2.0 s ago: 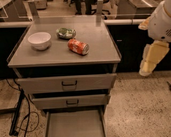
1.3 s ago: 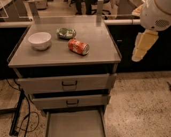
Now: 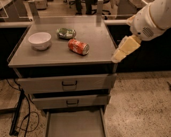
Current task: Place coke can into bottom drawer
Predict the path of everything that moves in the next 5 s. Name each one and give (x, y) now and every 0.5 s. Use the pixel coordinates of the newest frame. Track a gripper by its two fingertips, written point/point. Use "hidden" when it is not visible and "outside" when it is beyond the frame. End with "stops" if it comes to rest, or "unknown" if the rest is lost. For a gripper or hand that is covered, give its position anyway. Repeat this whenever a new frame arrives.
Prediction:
robot gripper: (114, 60)/(127, 21) (102, 57)/(117, 20) (91, 54)/(108, 19) (79, 53)/(98, 22) (72, 55)/(90, 28) (69, 56)/(86, 32) (69, 56)/(86, 33) (70, 56)/(85, 34) (72, 54)/(82, 39) (74, 52)/(80, 43) (75, 51)/(80, 43)

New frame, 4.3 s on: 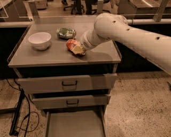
red coke can: (76, 47) (77, 47) (82, 46) (90, 44) (95, 50) (94, 56) (93, 59) (87, 74) (80, 92) (79, 98) (79, 102)
robot gripper: (74, 52)/(79, 43) (74, 51)/(80, 43) (80, 49)/(86, 41) (87, 47)/(93, 38) (92, 52)/(99, 42) (92, 59)/(98, 48) (91, 61)/(97, 50) (86, 77)/(91, 66) (79, 96)/(83, 85) (77, 102)/(80, 92) (77, 105)/(80, 96)

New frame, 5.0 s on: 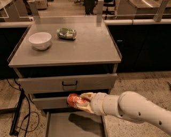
red coke can: (79, 102) (77, 107) (75, 113) (74, 118) (75, 120) (77, 121) (79, 120) (81, 120) (82, 120) (81, 121) (80, 123)
robot gripper: (77, 105)/(80, 96) (75, 111)/(78, 101) (74, 117)/(77, 107) (74, 122)/(76, 112) (74, 124)/(77, 115) (76, 124)/(78, 117) (78, 123)/(80, 116) (80, 122)/(82, 115) (81, 122)/(83, 115) (81, 123)/(83, 116) (80, 125)/(81, 118)

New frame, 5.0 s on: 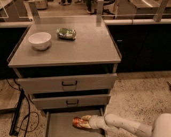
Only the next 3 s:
red coke can: (80, 123) (80, 124) (80, 125) stops
robot gripper: (80, 125)/(81, 118) (80, 126)/(81, 119) (80, 127)/(81, 120) (80, 127)/(81, 121) (80, 127)/(81, 121) (80, 129)/(82, 119) (79, 136)/(87, 115)

